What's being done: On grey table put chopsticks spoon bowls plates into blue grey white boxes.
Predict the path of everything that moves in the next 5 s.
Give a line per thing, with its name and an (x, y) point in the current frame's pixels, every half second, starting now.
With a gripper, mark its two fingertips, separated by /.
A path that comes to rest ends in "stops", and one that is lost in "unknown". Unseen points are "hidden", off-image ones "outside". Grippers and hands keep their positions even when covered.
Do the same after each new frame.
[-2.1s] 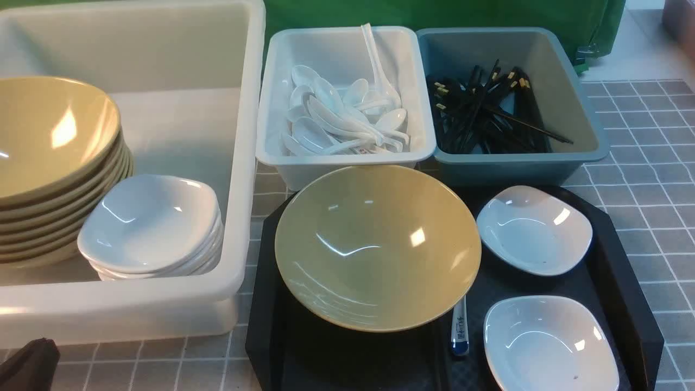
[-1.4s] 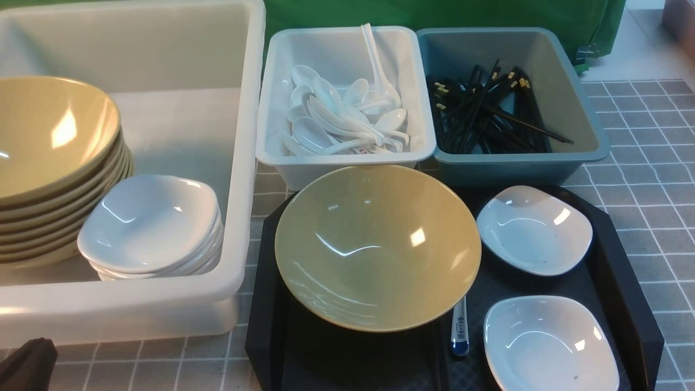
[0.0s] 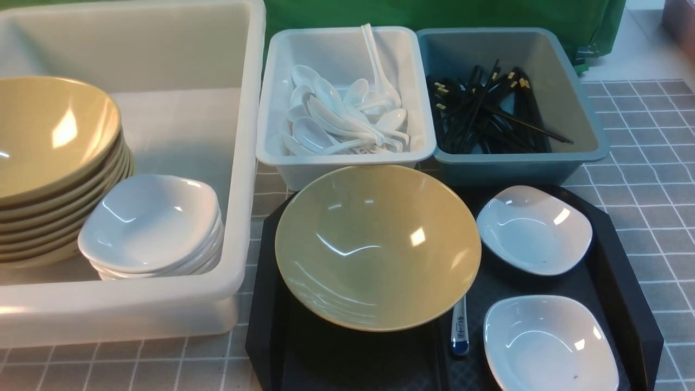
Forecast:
large yellow bowl: (378, 249) (378, 249) (378, 249) (382, 251) (394, 262) (392, 245) (228, 123) (64, 80) (27, 116) (24, 126) (24, 126)
robot's left gripper: outside (90, 27)/(90, 27) (348, 158)/(363, 169) (299, 186)/(336, 214) (314, 228)/(338, 246) (339, 225)/(345, 228) (215, 43)/(216, 43) outside outside outside (65, 244)/(65, 244)
robot's right gripper: outside outside outside outside outside outside outside outside outside (631, 364)/(646, 360) (577, 369)/(619, 364)

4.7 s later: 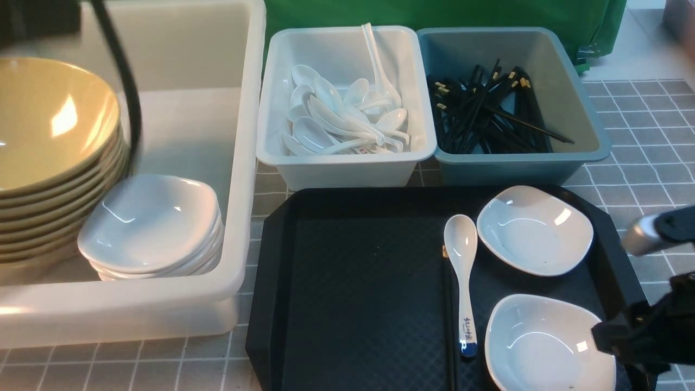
small white dish: (551, 350) (542, 348) (430, 204) (247, 164) (151, 212) (142, 222) stops
small white dish: (534, 230) (534, 230) (534, 230) (534, 230) (534, 230) (534, 230) (533, 231) (444, 195) (332, 149) (234, 121) (191, 163)
robot's left gripper: (64, 24)/(68, 25) (49, 288)/(49, 288) (31, 285)/(31, 285) (17, 264)/(17, 264) stops
robot's right gripper: (601, 360)/(635, 353) (569, 367)/(606, 367) (539, 218)/(544, 217) (221, 152)/(228, 150) (257, 182)/(293, 166) (519, 264)/(561, 260) (551, 231)/(592, 230) (554, 257)/(581, 256) (560, 188)/(566, 186) (242, 127)/(248, 124) (204, 184)/(234, 161)

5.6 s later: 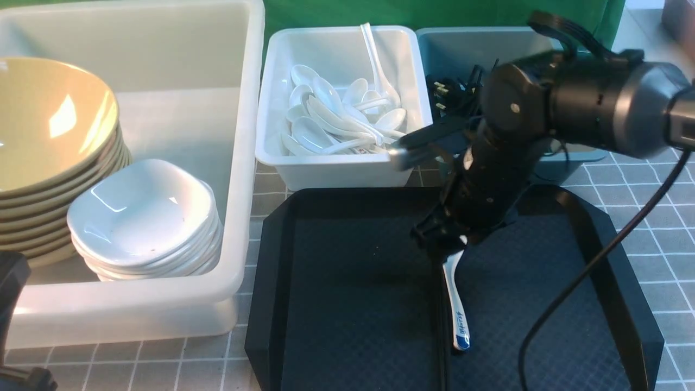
white spoon with blue tip: (454, 278) (459, 276) (468, 265) (396, 161) (369, 89) (347, 118) (338, 129) stops
black chopsticks: (441, 324) (441, 324) (441, 324) (441, 324) (441, 324) (441, 324) (447, 319) (457, 310) (477, 114) (496, 97) (500, 114)
robot's left gripper: (16, 261)/(16, 261) (16, 261)/(16, 261) (16, 261)/(16, 261) (16, 261)/(16, 261) (19, 266)/(19, 266) (4, 265)/(4, 265) outside outside outside outside outside
robot's right gripper: (441, 272)/(476, 256) (437, 253)/(469, 247) (439, 240)/(469, 231) (365, 115)/(396, 111) (336, 39)/(368, 29) (420, 214)/(458, 204) (430, 327)/(458, 312) (433, 319)/(442, 313) (436, 84)/(446, 78) (479, 24)/(508, 22) outside

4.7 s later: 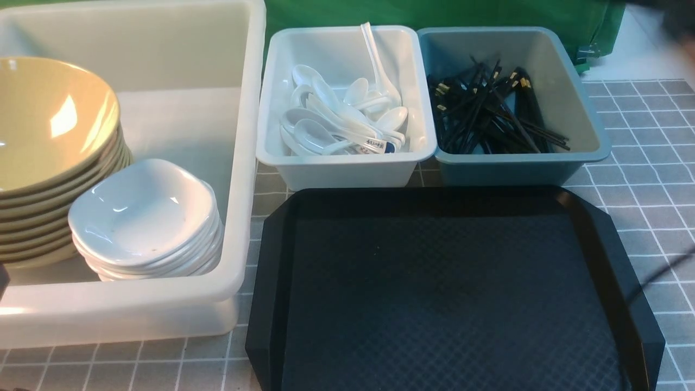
robot's left gripper: outside outside outside outside outside outside (45, 348)/(45, 348) stops
robot's right gripper: outside (676, 107)/(680, 106) (685, 335)/(689, 334) outside stops

